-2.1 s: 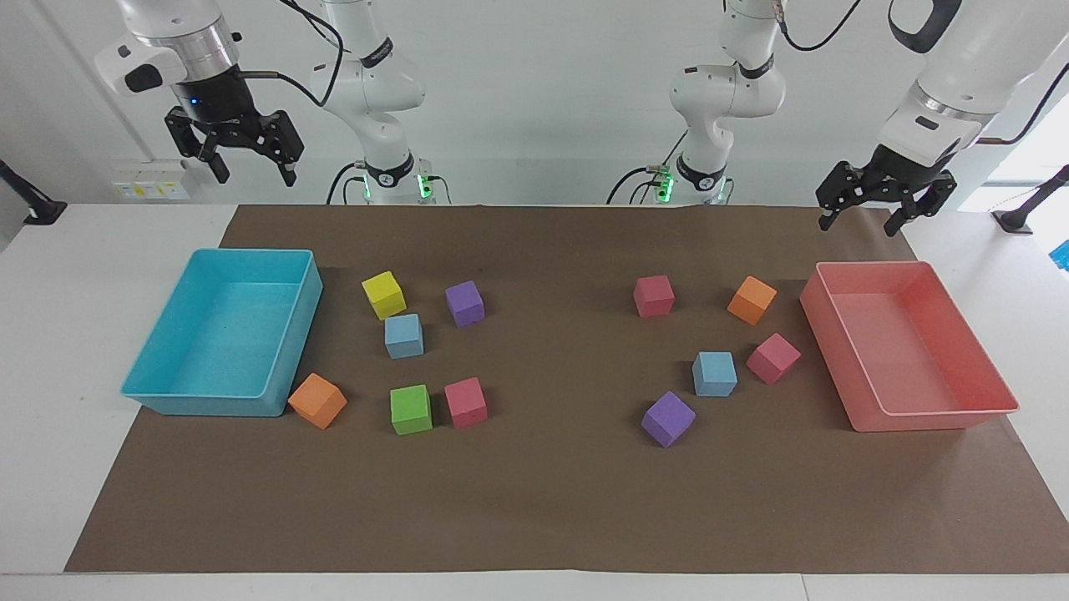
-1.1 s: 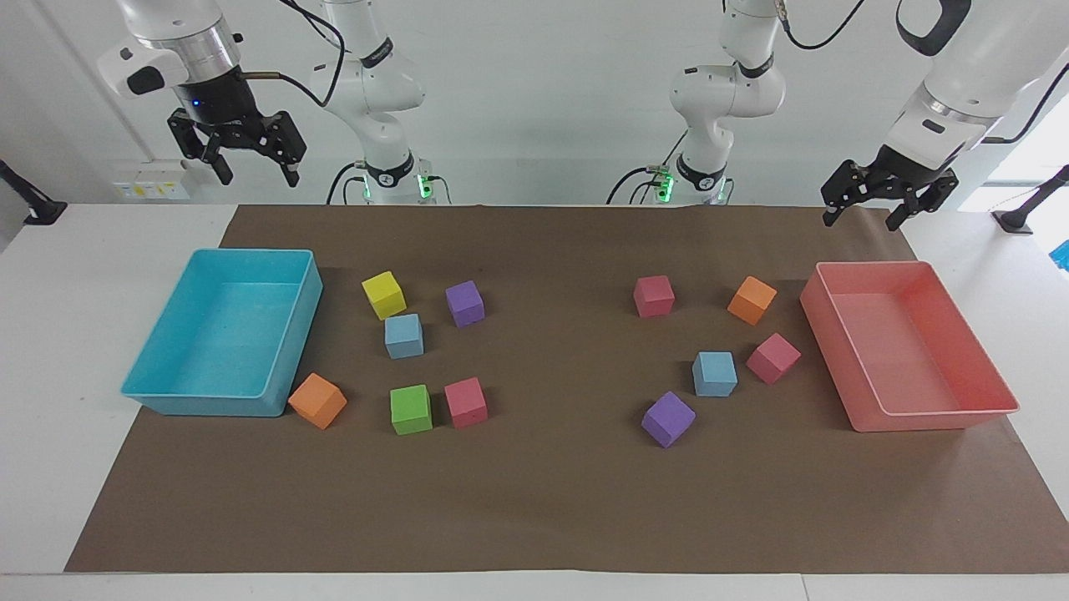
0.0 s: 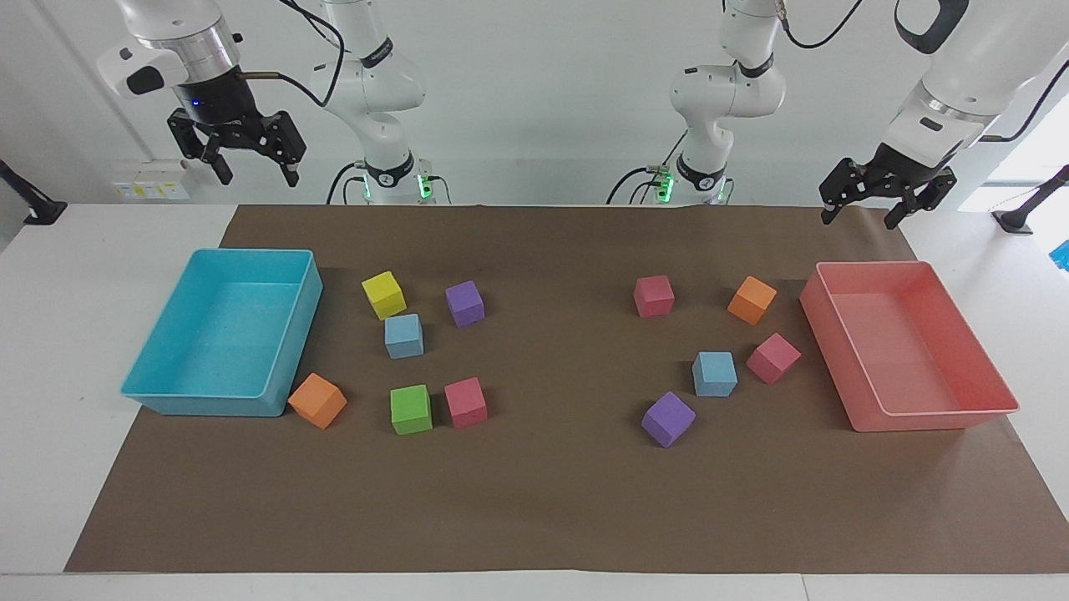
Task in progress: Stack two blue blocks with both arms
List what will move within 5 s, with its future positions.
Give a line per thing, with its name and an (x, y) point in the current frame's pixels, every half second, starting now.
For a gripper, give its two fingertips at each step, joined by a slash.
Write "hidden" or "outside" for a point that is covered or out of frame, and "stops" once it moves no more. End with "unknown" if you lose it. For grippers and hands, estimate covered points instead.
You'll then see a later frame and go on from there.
blue block: (404, 336) (404, 336) (404, 336) (404, 336) (404, 336) (404, 336) (404, 336) (403, 337) (404, 336) (422, 324) (489, 334)
robot's right gripper: (230, 180)/(291, 183) (249, 210)/(308, 212) (286, 259)/(343, 254) (333, 300)/(385, 290) (363, 316)/(410, 306) (376, 328)/(421, 319) (380, 335)/(423, 326) (387, 333)/(420, 327) (389, 330)/(417, 326) (411, 317)/(437, 313) (474, 327)/(501, 326)

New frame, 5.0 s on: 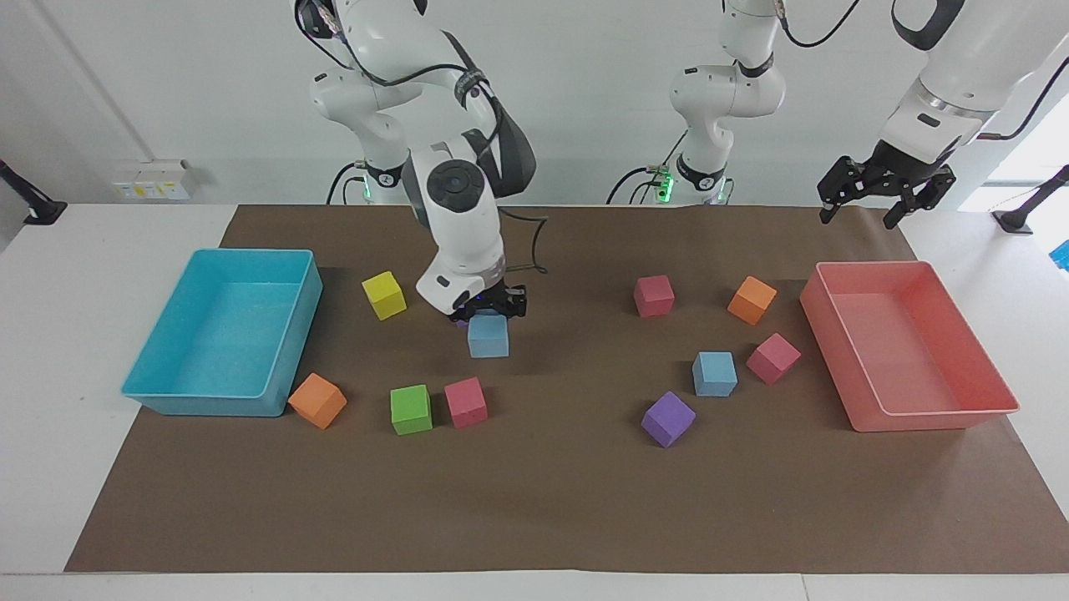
blue block: (488, 334) (535, 348) (557, 351) stops
robot's left gripper: (827, 220)/(887, 224) (828, 220)/(888, 224) (830, 220)/(889, 224) (831, 222)/(890, 226) (830, 223)/(889, 226) (825, 223)/(885, 227) (826, 224)/(886, 228) (784, 268)/(843, 272) (740, 307)/(794, 312) (705, 347)/(755, 351) (695, 368)/(742, 372)
robot's right gripper: (473, 327)/(500, 325) (530, 345)/(555, 344) (545, 346)/(569, 344) (547, 343)/(571, 341) (545, 342)/(569, 340) (541, 333)/(587, 328) (517, 312)/(568, 308) (499, 303)/(548, 297) (472, 321)/(503, 311) (495, 330)/(496, 329) (521, 342)/(522, 342)

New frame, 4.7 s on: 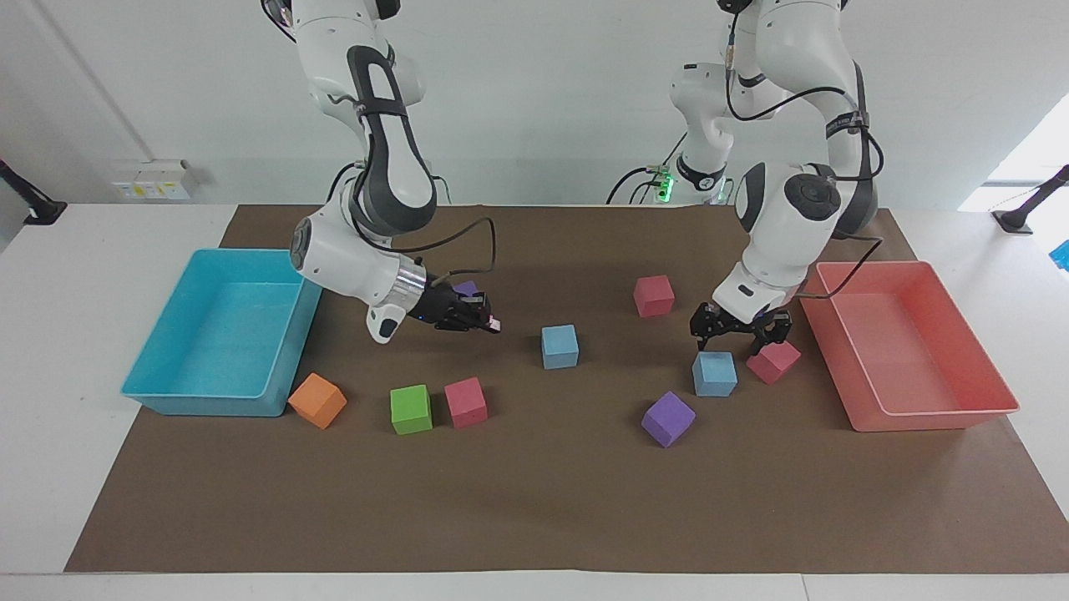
blue block: (715, 374) (715, 374) (714, 374) (713, 374) (713, 372) (708, 368) (688, 364) (622, 345) (587, 332) (563, 324) (559, 323)
robot's left gripper: (698, 360)/(746, 364) (694, 372)/(741, 376) (691, 376)/(737, 379) (692, 379)/(720, 380) (696, 373)/(725, 373) (684, 368)/(714, 369) (664, 367)/(694, 368) (605, 351)/(636, 351) (566, 337)/(596, 336) (543, 327)/(572, 327) (538, 327)/(567, 326)

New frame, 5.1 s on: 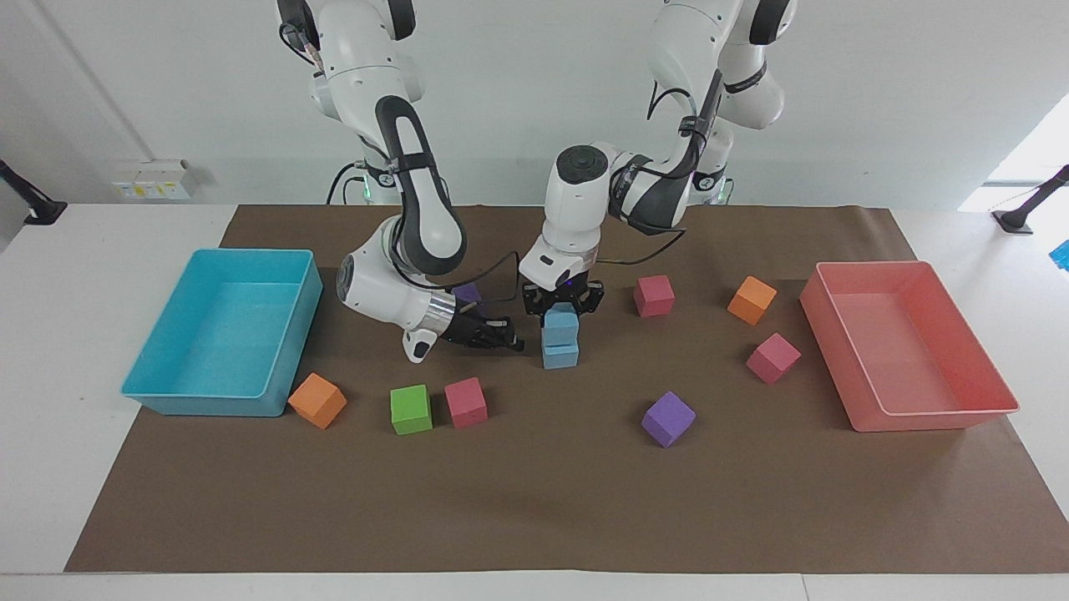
robot's left gripper: (541, 328)/(569, 327) (553, 336)/(581, 334) (550, 337)/(578, 335) (545, 338)/(573, 336) (541, 334)/(570, 333) (544, 332)/(572, 330) (545, 330)/(573, 329) (549, 333)/(577, 331) (541, 331)/(588, 327) (566, 308)/(615, 304) (686, 285)/(739, 286)
robot's right gripper: (520, 348)/(520, 348) (520, 348)/(520, 348) (520, 348)/(520, 348) (520, 348)/(520, 348) (520, 348)/(520, 348) (520, 348)/(520, 348) (520, 348)/(520, 348) (520, 348)/(520, 348) (520, 348)/(520, 348) (515, 350)/(516, 349) (473, 351)/(499, 341)

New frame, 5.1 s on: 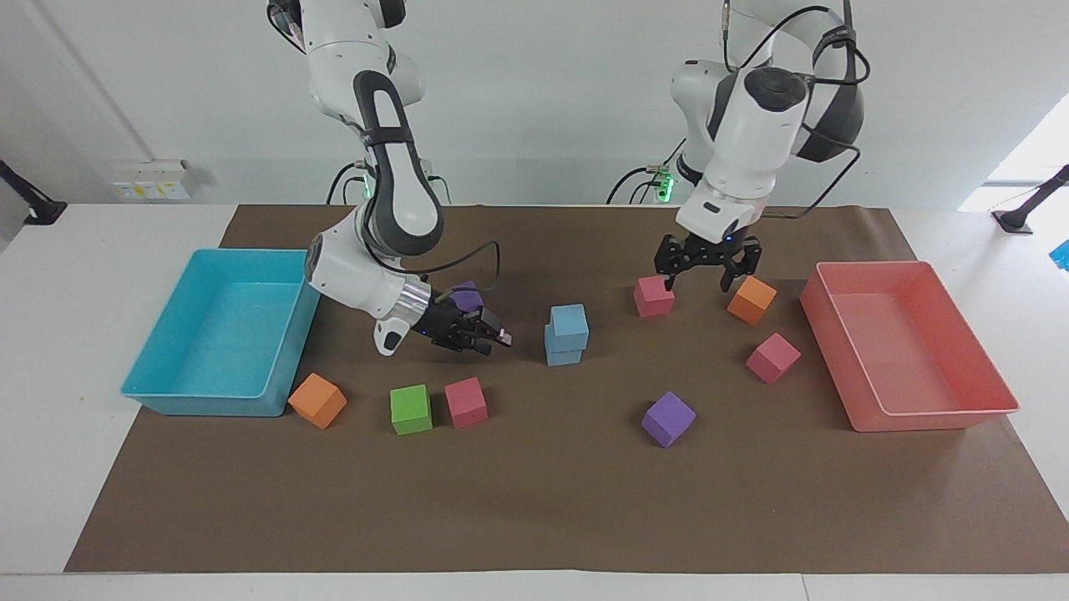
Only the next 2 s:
robot's left gripper: (717, 274)/(772, 277) (797, 224)/(859, 227) (805, 216)/(868, 221) (800, 208)/(861, 212) (800, 209)/(861, 212)
robot's right gripper: (454, 348)/(488, 337) (385, 320)/(434, 310) (298, 276)/(354, 274) (243, 213)/(301, 218) (234, 191)/(295, 196)

